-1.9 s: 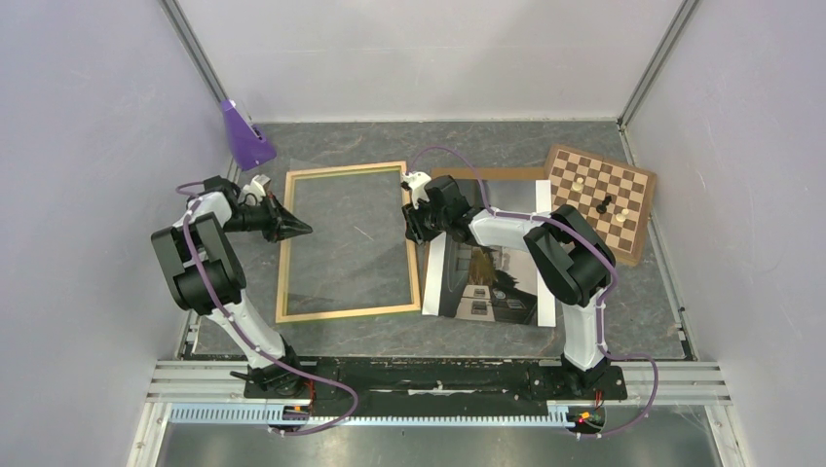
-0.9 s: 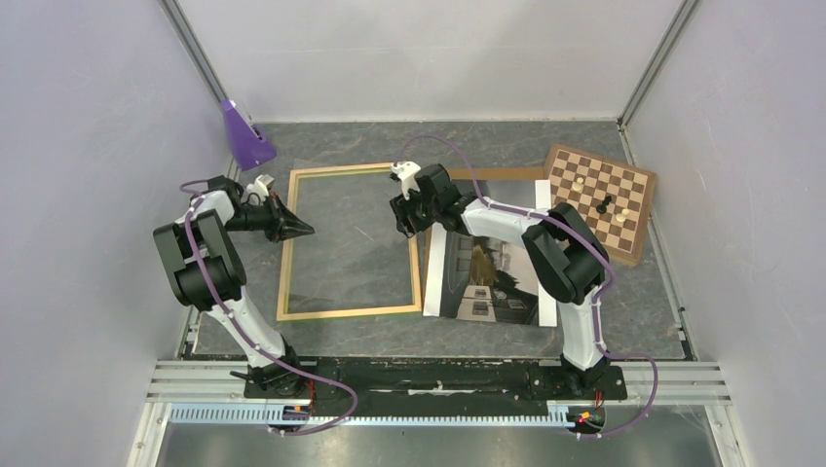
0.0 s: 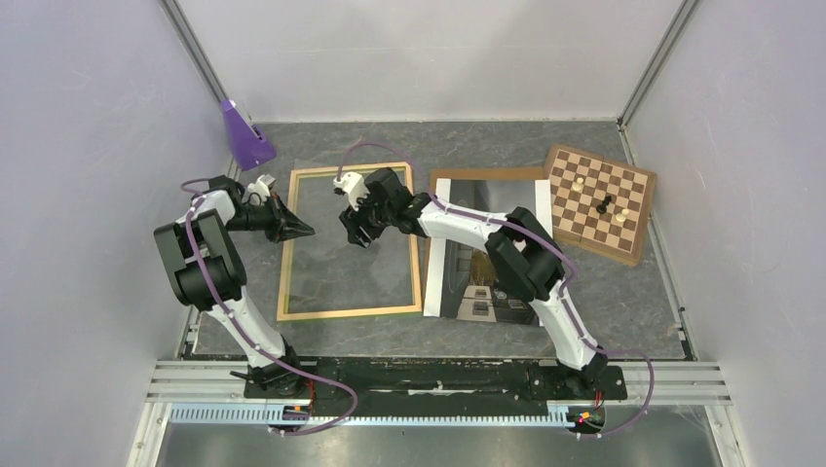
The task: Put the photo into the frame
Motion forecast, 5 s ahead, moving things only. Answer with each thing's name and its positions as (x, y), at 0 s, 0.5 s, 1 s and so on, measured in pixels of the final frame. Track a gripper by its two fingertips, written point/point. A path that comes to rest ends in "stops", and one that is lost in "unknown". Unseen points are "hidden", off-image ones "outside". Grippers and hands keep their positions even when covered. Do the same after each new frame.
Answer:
robot's left gripper: (314, 231)/(314, 231) (314, 233)/(314, 233) (314, 236)/(314, 236) (315, 236)/(315, 236) (315, 238)/(315, 238) (314, 240)/(314, 240) (311, 243)/(315, 240) (306, 247)/(315, 240) (300, 251)/(312, 242) (289, 245)/(303, 237) (283, 237)/(298, 231)

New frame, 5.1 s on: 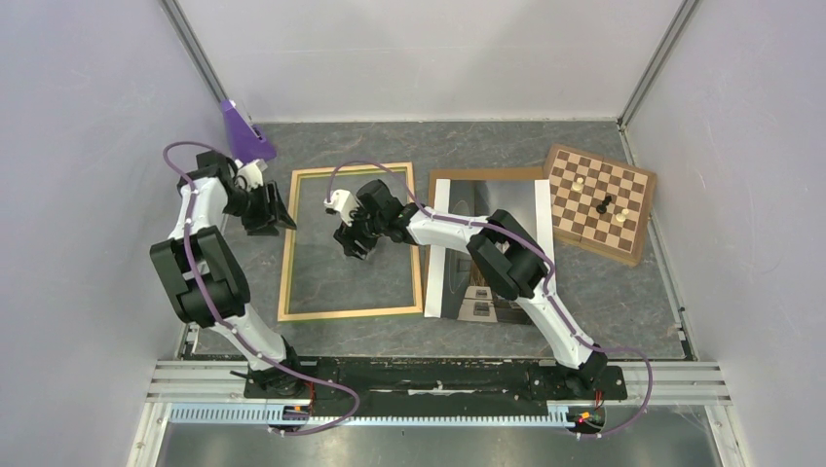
photo print with white back: (492, 249) (492, 249) (492, 249) (492, 249) (492, 249) (492, 249) (492, 249) (492, 249) (492, 242) (491, 231) (490, 221)
robot's left gripper: (280, 233)/(295, 226) (269, 226)/(294, 218) (275, 219)/(303, 217) (305, 219)/(331, 223) (316, 219)/(342, 225) (322, 221)/(347, 227) (322, 221)/(347, 228) (323, 223)/(348, 229) (323, 223)/(348, 229) (334, 216)/(358, 222) (379, 183)/(405, 183)
robot's right gripper: (346, 253)/(354, 233) (346, 234)/(359, 208) (396, 215)/(418, 186) (498, 232)/(530, 213) (543, 252)/(574, 246) (540, 262)/(561, 261) (539, 262)/(553, 262) (545, 256)/(550, 256) (552, 249)/(552, 249) (560, 231)/(560, 231) (543, 201)/(543, 201)

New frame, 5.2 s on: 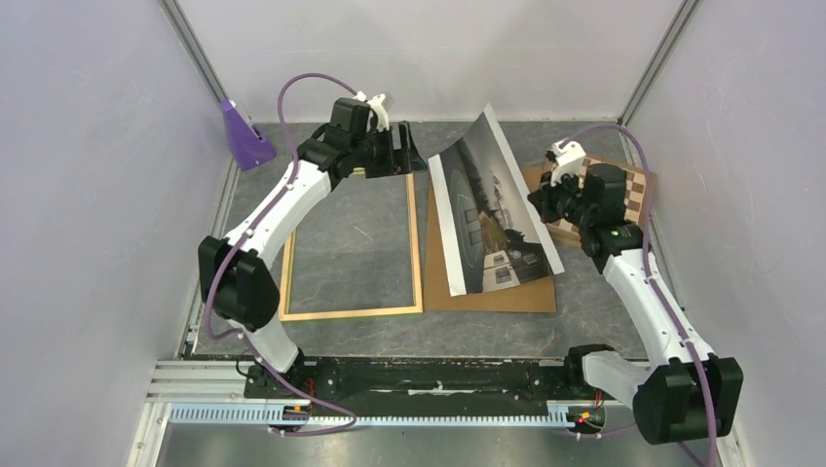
photo print with white back: (489, 217) (476, 221) (470, 222) (468, 222) (466, 220) (465, 217) (465, 209) (469, 197) (452, 201) (412, 209) (377, 227)
robot's left gripper: (398, 171)/(425, 167) (443, 168)/(469, 156) (458, 182)/(481, 168) (471, 183)/(485, 173) (479, 178)/(480, 177) (482, 179)/(482, 179) (480, 179)/(480, 179) (471, 166)/(471, 166) (442, 190)/(442, 190) (378, 192)/(378, 192) (328, 209)/(328, 209)
robot's right gripper: (528, 195)/(528, 195) (499, 201)/(499, 201) (485, 197)/(485, 197) (479, 199)/(479, 199) (479, 199)/(479, 199) (471, 205)/(488, 193) (474, 188)/(504, 168) (495, 170)/(529, 152) (497, 166)/(530, 149) (498, 164)/(532, 148) (493, 175)/(525, 159)

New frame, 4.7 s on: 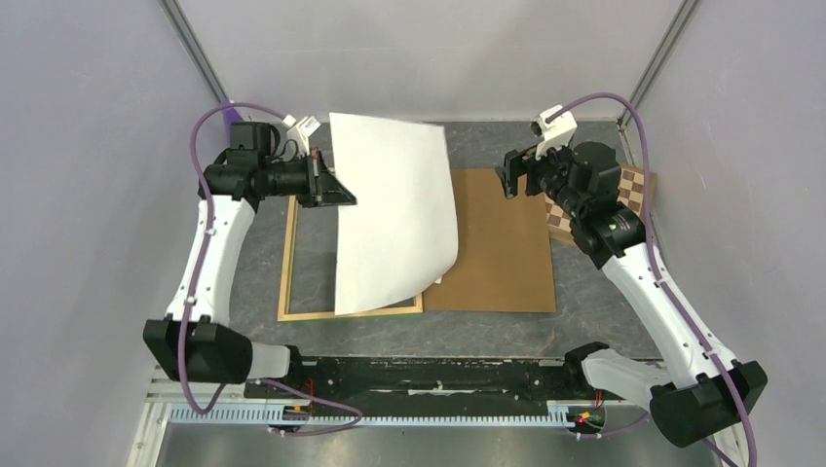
photo print with white back: (395, 213) (364, 238) (350, 249) (341, 247) (343, 245) (348, 240) (350, 237) stops
robot's left gripper: (355, 199)/(355, 199) (317, 216)/(317, 216) (304, 226)/(304, 226) (299, 225)/(299, 225) (297, 221)/(297, 221) (301, 215)/(301, 215) (305, 214)/(305, 214) (309, 214)/(309, 214) stops
robot's right gripper: (496, 166)/(530, 150) (491, 178)/(522, 162) (484, 193)/(514, 177) (481, 196)/(509, 180) stops

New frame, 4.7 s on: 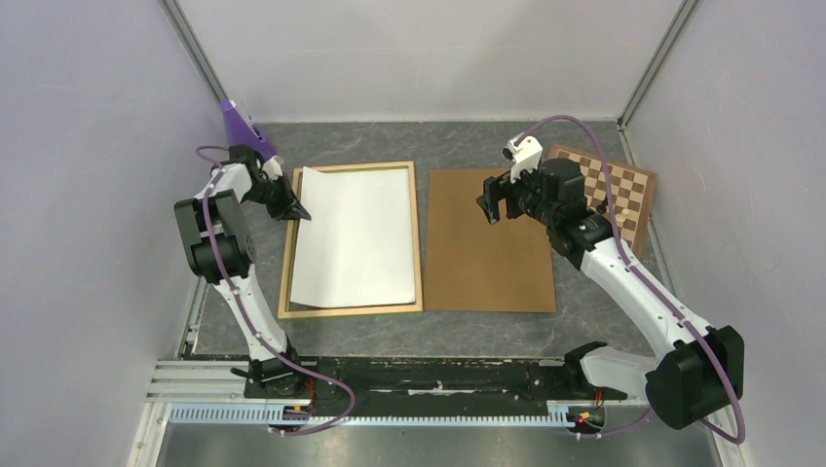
robot's left gripper: (310, 217)/(310, 217) (310, 217)/(310, 217) (307, 219)/(309, 217) (306, 218)/(308, 217) (305, 219)/(310, 216) (301, 218)/(309, 213) (293, 218)/(304, 212) (294, 215)/(307, 211) (334, 232)/(347, 232) (333, 240)/(346, 240) (330, 239)/(343, 240)
robot's right gripper: (477, 199)/(505, 182) (477, 199)/(504, 182) (476, 200)/(504, 183) (476, 201)/(504, 184) (476, 201)/(504, 184) (476, 201)/(504, 184) (477, 203)/(504, 186) (479, 207)/(507, 189) (485, 222)/(512, 203) stops

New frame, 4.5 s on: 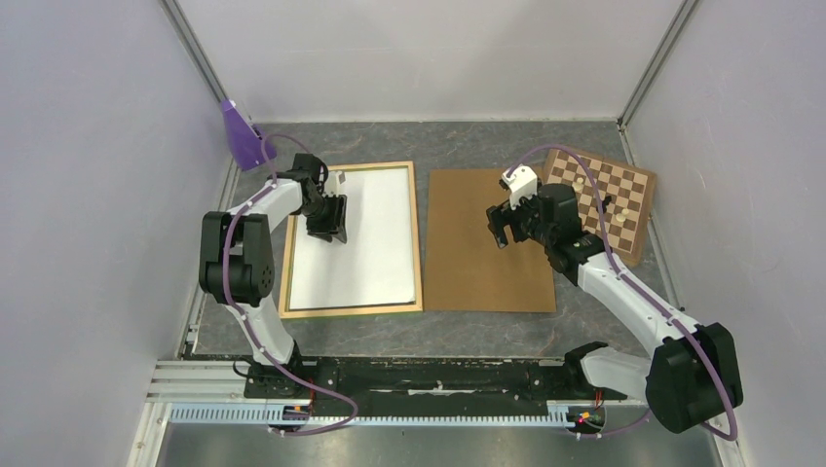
robot's left gripper: (332, 240)/(345, 240) (330, 239)/(342, 240) (329, 241)/(341, 241) (326, 241)/(338, 242) (324, 242)/(336, 243) (325, 239)/(339, 240) (322, 221)/(346, 223) (332, 216)/(358, 220) (337, 219)/(362, 223) stops
robot's right gripper: (488, 225)/(515, 207) (489, 224)/(516, 205) (489, 225)/(516, 206) (489, 224)/(516, 206) (489, 224)/(516, 206) (490, 224)/(517, 206) (523, 235)/(553, 225) (537, 261)/(563, 256) (530, 263)/(549, 261) (526, 256)/(539, 254) (534, 256)/(539, 256)

